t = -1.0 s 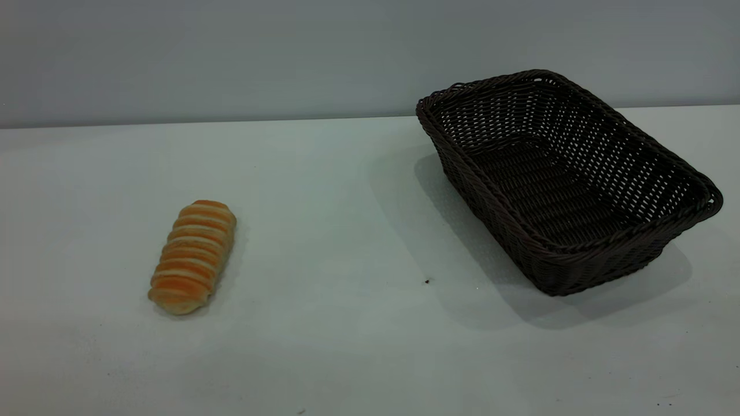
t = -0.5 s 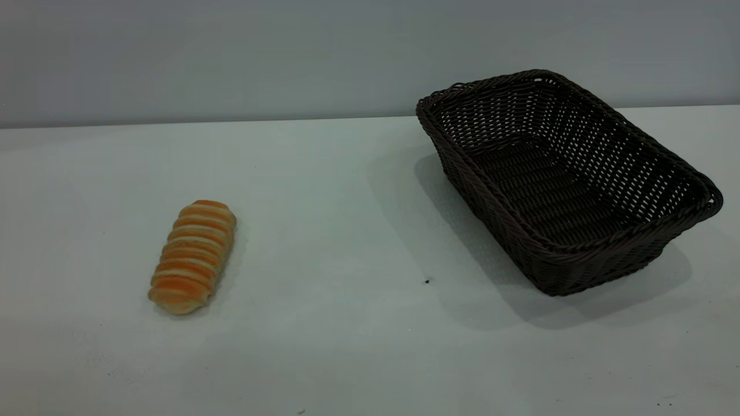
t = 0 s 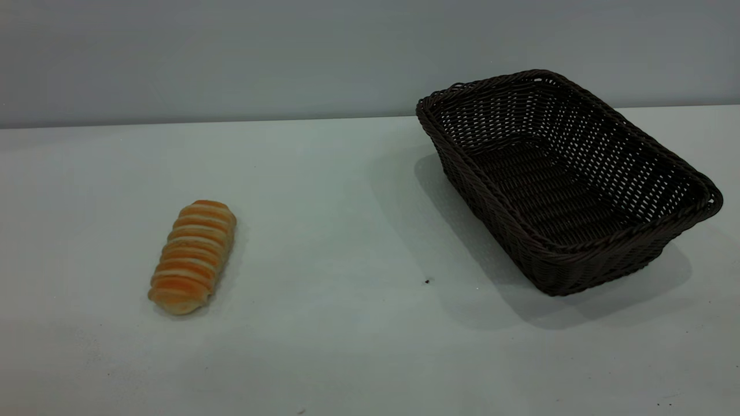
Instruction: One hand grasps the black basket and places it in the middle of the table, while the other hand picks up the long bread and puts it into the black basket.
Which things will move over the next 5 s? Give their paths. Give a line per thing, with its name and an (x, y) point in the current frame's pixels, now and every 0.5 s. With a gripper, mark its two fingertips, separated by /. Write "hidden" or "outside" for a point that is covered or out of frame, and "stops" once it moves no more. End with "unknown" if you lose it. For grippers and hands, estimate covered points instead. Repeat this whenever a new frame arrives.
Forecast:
black wicker basket: (564, 181) (564, 181) (564, 181) (564, 181) (564, 181) (566, 180) (564, 178) (454, 170) (427, 197) (424, 206) (424, 207)
robot's left gripper: outside outside outside outside outside outside outside outside outside outside/(4, 51) (96, 194)/(148, 199)
robot's right gripper: outside outside outside (690, 181)/outside (614, 210)/(662, 257) (594, 250)/(619, 287) (608, 243)/(619, 257) (553, 186)/(568, 193) (529, 216)/(542, 218) (526, 200)/(562, 202) outside

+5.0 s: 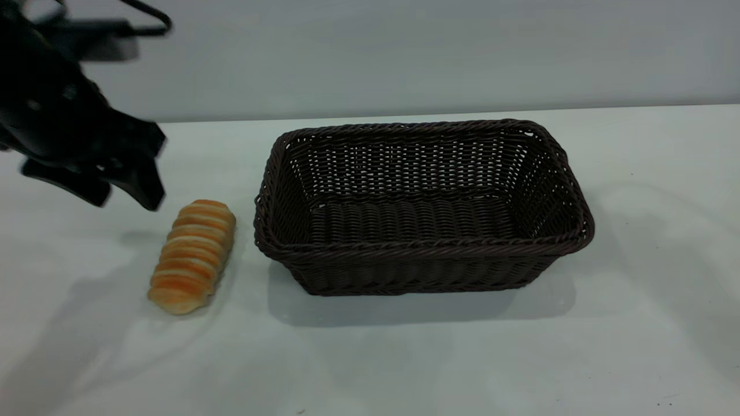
long striped bread: (192, 257) (192, 253) (182, 153) (176, 59) (262, 123) (347, 187) (392, 221) stops
robot's left gripper: (105, 197)/(156, 201) (175, 238)/(219, 239) (197, 245)/(204, 245) (182, 42)/(190, 42) (385, 94)/(392, 95) (392, 184)/(423, 195) outside outside outside outside outside

